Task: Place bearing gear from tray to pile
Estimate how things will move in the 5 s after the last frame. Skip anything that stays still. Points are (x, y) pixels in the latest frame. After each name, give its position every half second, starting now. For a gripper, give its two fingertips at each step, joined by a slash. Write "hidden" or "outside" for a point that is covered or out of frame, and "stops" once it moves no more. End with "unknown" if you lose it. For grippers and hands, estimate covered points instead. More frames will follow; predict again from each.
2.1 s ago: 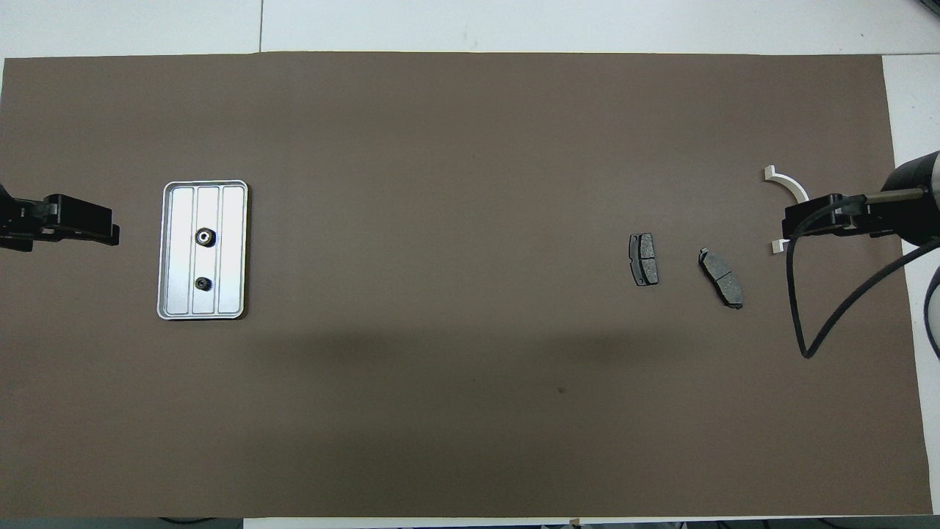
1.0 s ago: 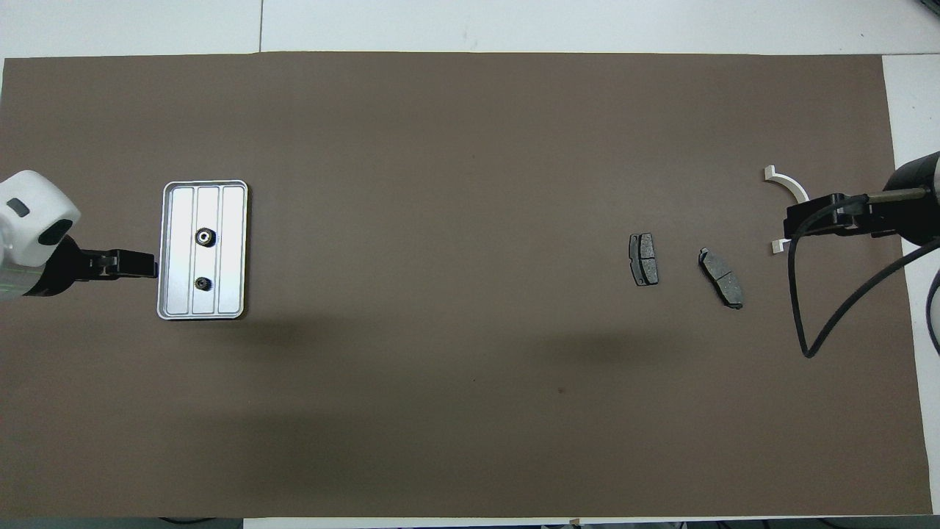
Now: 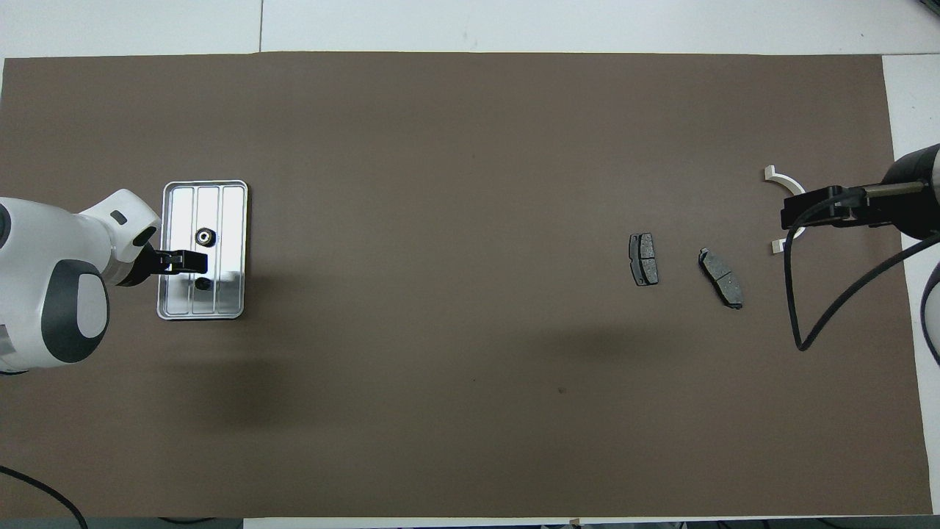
small black bearing gear: (203, 284) (203, 284) (204, 283) (206, 282) hidden hidden (436, 247) (436, 247) (436, 247) hidden hidden
robot's left gripper: (199, 264)/(147, 267) (214, 281)/(165, 284) (217, 282)/(191, 284) (204, 249)/(190, 251) (410, 249)/(397, 255) (441, 242)/(430, 248) (430, 228)/(402, 240) (226, 189)/(165, 200) (207, 214)/(157, 219) (207, 221)/(160, 225) (219, 233)/(173, 236)
robot's right gripper: (869, 216)/(787, 219) (869, 216)/(787, 219) (869, 217)/(787, 220) (869, 218)/(787, 220) (871, 221)/(790, 222) (846, 229)/(770, 231) (740, 239)/(674, 234) (617, 250)/(560, 236) (520, 273)/(471, 251) (479, 256)/(435, 234) (466, 258)/(423, 236)

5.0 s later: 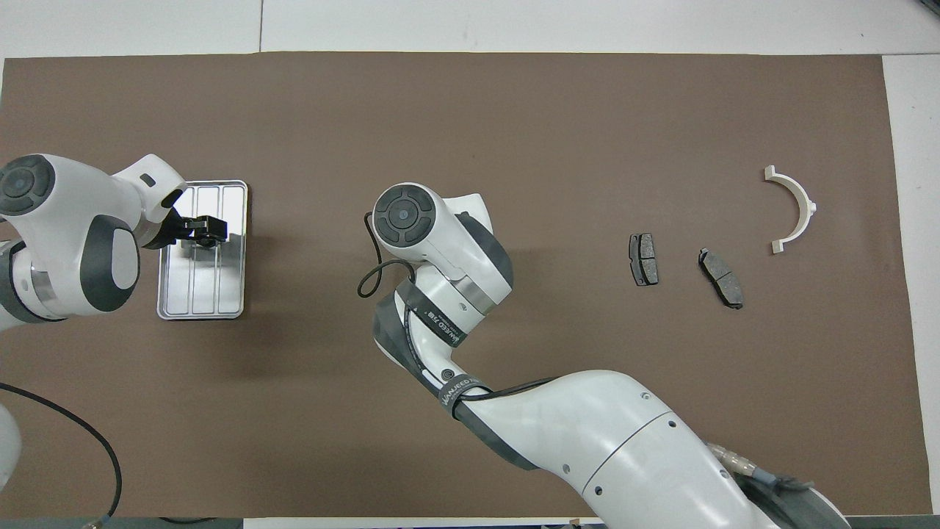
larger black bearing gear with silver centre: (206, 237) (206, 237) (173, 204) (188, 195) hidden hidden hidden (439, 264) hidden hidden hidden
robot's left gripper: (218, 233)/(173, 236) (213, 238)/(191, 240) (173, 200)/(152, 202) (196, 193)/(175, 197) (440, 257)/(421, 264) (450, 257)/(433, 264) (451, 258)/(428, 268) (285, 174)/(222, 195) (66, 185)/outside (92, 231)/(12, 242) (96, 242)/(15, 253)
robot's right gripper: (466, 258)/(423, 236) (450, 248)/(433, 239) (463, 240)/(452, 234) (628, 180)/(612, 178) (733, 159)/(718, 162) (710, 172)/(698, 174) (710, 171)/(691, 174) (711, 170)/(657, 177) (553, 236)/(498, 215) (478, 274)/(432, 250) (472, 281)/(429, 258)

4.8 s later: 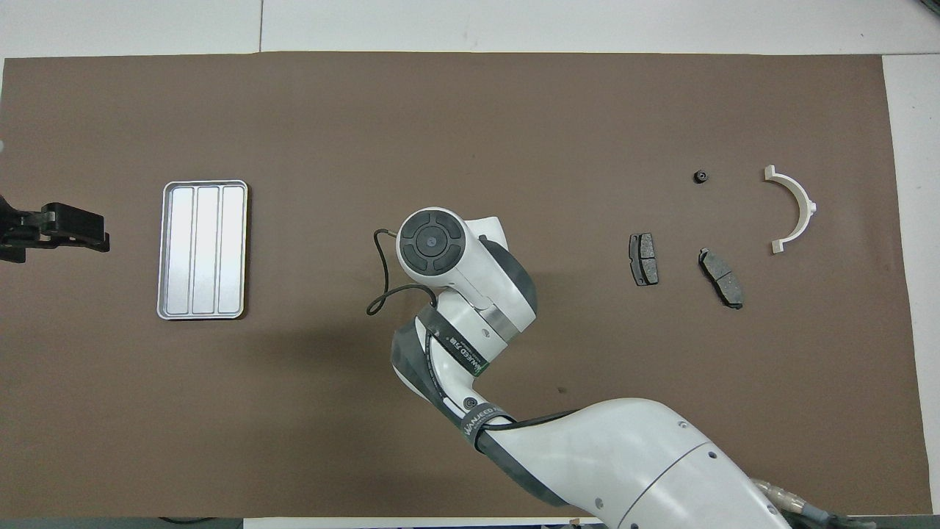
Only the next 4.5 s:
robot's right gripper: (472, 277)/(429, 253) (469, 282)/(430, 261) (462, 275)/(446, 266) (575, 204)/(555, 199) (672, 171)/(652, 173) (663, 176)/(645, 177) (685, 173)/(639, 176) (717, 172)/(662, 174) (809, 211)/(735, 211) (888, 286)/(797, 284)

